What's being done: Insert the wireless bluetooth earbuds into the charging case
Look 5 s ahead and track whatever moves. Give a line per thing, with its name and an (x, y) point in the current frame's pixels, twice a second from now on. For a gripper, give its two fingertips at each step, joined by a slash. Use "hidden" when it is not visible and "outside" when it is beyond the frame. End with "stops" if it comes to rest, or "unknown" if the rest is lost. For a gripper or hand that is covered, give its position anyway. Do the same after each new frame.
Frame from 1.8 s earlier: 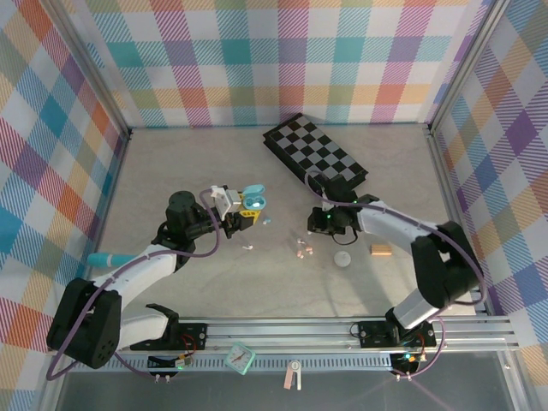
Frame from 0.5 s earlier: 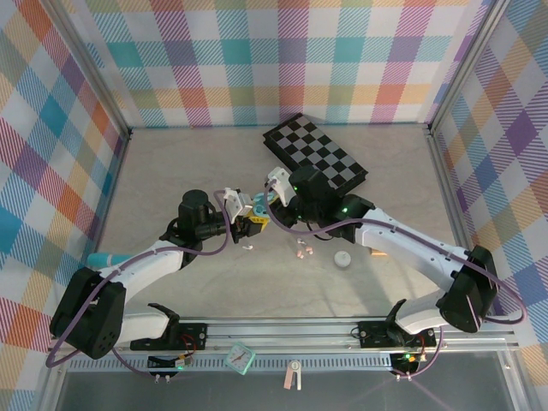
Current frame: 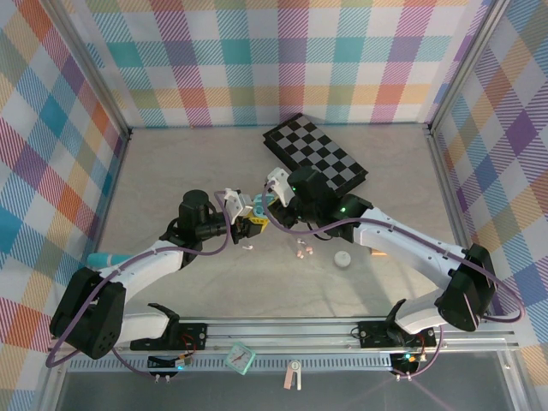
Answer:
blue charging case: (263, 205) (263, 205) (263, 205) (263, 204) (263, 203) (259, 197) (254, 196) stops
first blue earbud: (266, 208) (266, 208) hidden hidden (268, 207) (264, 202) (260, 201) stops
robot's left gripper: (264, 210)/(268, 219) (264, 210)/(268, 220) (265, 211)/(268, 221) (265, 210)/(268, 219) (264, 207)/(267, 217) (261, 199)/(265, 209) (256, 199)/(260, 209) stops
robot's right gripper: (271, 205)/(274, 202) (269, 208)/(272, 204) (267, 212)/(272, 206) (267, 218)/(271, 211) (286, 208)/(297, 197) (296, 195)/(309, 198) (269, 211)/(280, 214) (260, 221)/(271, 226) (260, 220)/(270, 225) (261, 218)/(270, 222) (261, 212)/(268, 215)

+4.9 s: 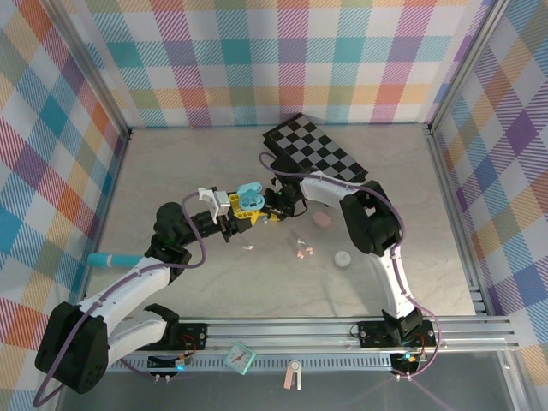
blue charging case: (250, 196) (250, 196) (250, 196) (249, 196) (249, 196) (249, 195) (251, 192) (254, 189) stops
robot's left gripper: (253, 199)/(258, 209) (252, 199)/(257, 209) (253, 198)/(257, 208) (252, 198)/(257, 208) (252, 199)/(256, 208) (251, 198)/(256, 207) (253, 196)/(258, 205) (258, 193)/(263, 202) stops
robot's right gripper: (261, 213)/(269, 217) (261, 213)/(268, 215) (262, 216)/(267, 217) (260, 216)/(267, 218) (262, 219)/(267, 220) (268, 219)/(272, 220) (283, 191)/(287, 191) (277, 179)/(279, 178) (248, 189)/(251, 187) stops

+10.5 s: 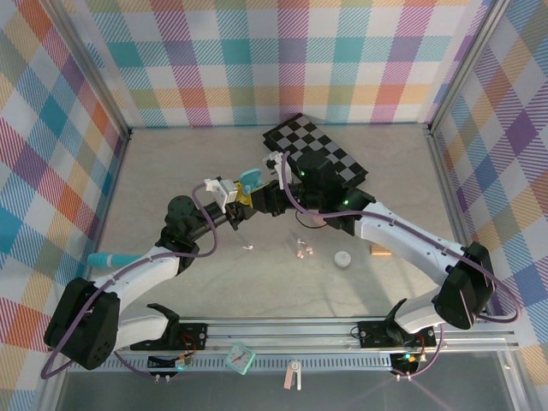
robot's left gripper: (255, 187)/(261, 195) (254, 186)/(260, 194) (254, 186)/(260, 195) (254, 186)/(260, 194) (250, 181)/(257, 189) (249, 178)/(256, 186) (248, 177)/(256, 185) (249, 178)/(257, 186) (248, 178)/(256, 186) (248, 180)/(256, 187) (250, 182)/(257, 190)
robot's right gripper: (247, 198)/(251, 195) (250, 192)/(254, 191) (255, 186)/(258, 184) (251, 182)/(256, 180) (249, 183)/(258, 179) (251, 179)/(261, 182) (246, 179)/(255, 182) (244, 180)/(251, 183) (242, 179)/(249, 182) (246, 180)/(250, 181) (250, 183)/(253, 184)

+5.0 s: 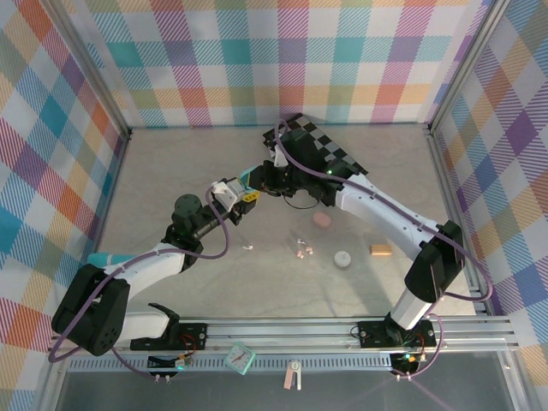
robot's right gripper: (250, 183)/(253, 184) (249, 186)/(253, 188) (248, 186)/(254, 188) (252, 186)/(255, 187) (253, 186)/(255, 188) (252, 186)/(258, 189) (253, 186)/(262, 189) (262, 184)/(270, 186) (262, 192)/(268, 193) (258, 188)/(261, 188) (254, 171)/(257, 171)

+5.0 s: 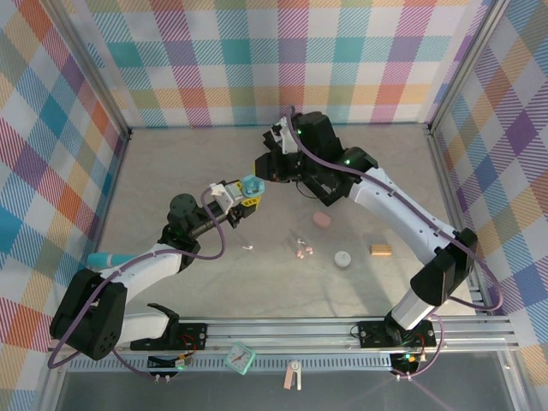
robot's right gripper: (253, 170)/(257, 171) (254, 174)/(261, 174) (265, 199)/(282, 180) (264, 185)/(283, 167) (263, 170)/(284, 156) (269, 172)/(289, 159) (271, 184)/(283, 183) (264, 178)/(271, 177) (262, 179)/(265, 179) (262, 179)/(267, 178) (255, 166)/(275, 161)

